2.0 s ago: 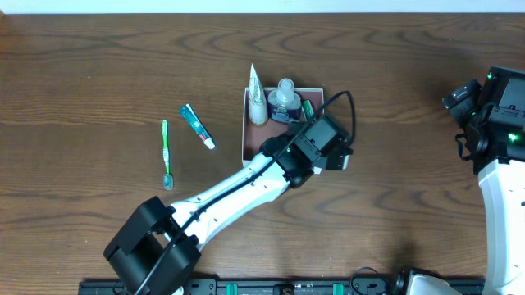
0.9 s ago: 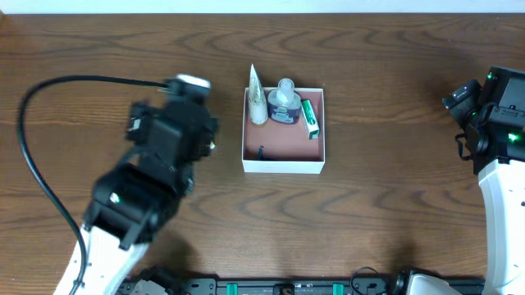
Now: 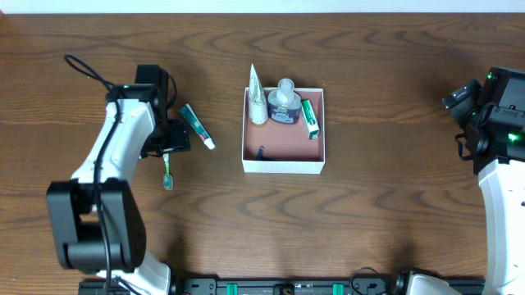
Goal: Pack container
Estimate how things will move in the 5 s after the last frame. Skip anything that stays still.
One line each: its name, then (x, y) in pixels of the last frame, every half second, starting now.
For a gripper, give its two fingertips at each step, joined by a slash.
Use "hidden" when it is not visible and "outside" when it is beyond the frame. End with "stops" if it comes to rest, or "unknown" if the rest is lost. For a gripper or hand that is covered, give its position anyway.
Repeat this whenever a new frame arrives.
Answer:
green and white toothbrush: (167, 155) (167, 155) (167, 155) (168, 155) (170, 155) (174, 135) (208, 104) (270, 131) (289, 145) hidden hidden
robot's left gripper: (149, 149)/(181, 145) (152, 147)/(183, 142) (154, 148)/(183, 143) (160, 155)/(181, 151) (170, 152)/(171, 152) (167, 137)/(169, 136) (221, 102)/(222, 103) (297, 137)/(298, 139) (300, 148)/(300, 149) (291, 141)/(291, 142) (288, 135)/(287, 143)

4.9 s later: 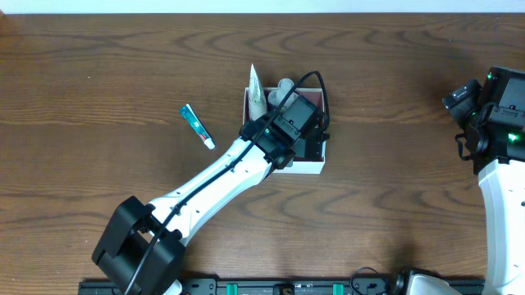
robot's left gripper: (287, 138)/(287, 140) (288, 126)/(285, 149) (328, 145)/(324, 170) (264, 105)/(288, 126) (166, 81)/(206, 79) (164, 111)/(198, 99) (178, 135)/(210, 122) (179, 137)/(213, 124) (181, 138)/(212, 127) (183, 138)/(211, 128) (184, 143)/(211, 133)

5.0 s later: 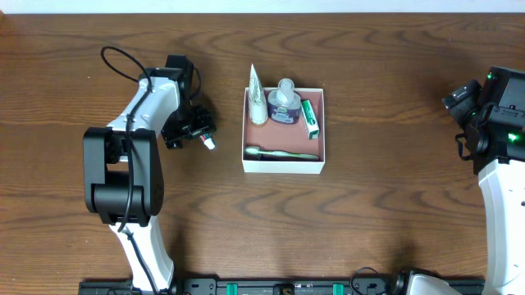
small Colgate toothpaste tube: (197, 126) (198, 128) (195, 129) (189, 129) (184, 112) (216, 93) hidden hidden hidden hidden hidden
robot's left gripper: (184, 143)/(211, 133) (183, 145)/(209, 136) (188, 133)/(200, 130) (191, 141)/(194, 140) (184, 114)/(187, 113) (242, 108)/(245, 109) (297, 130)/(298, 133) (297, 141)/(297, 143) (292, 124)/(290, 154) (312, 141)/(304, 173) (318, 156)/(313, 211)

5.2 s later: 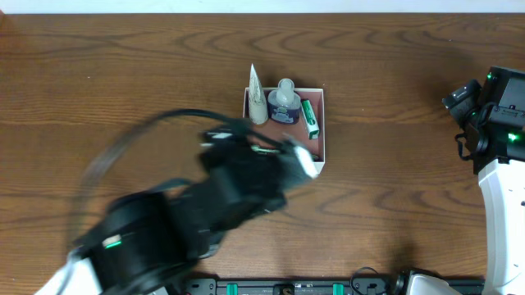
robot's left gripper: (270, 128)/(293, 183) (135, 123)/(193, 159) (136, 164)/(184, 204) (135, 184)/(186, 207) (123, 191)/(176, 196) (129, 168)/(179, 170) (129, 161)/(179, 163) (133, 164)/(181, 165) (139, 168)/(185, 170) stops

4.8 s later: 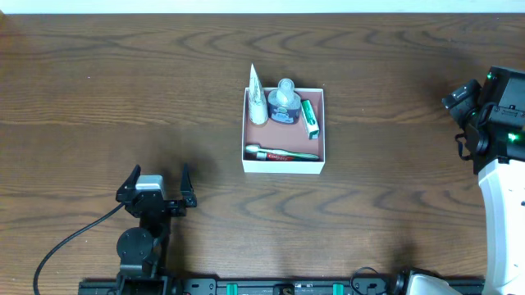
robot's right gripper: (464, 94)/(493, 130) (454, 88)/(486, 124) (436, 159)/(468, 189) (425, 162)/(461, 181) (401, 155)/(446, 159) (384, 163)/(429, 160) stops

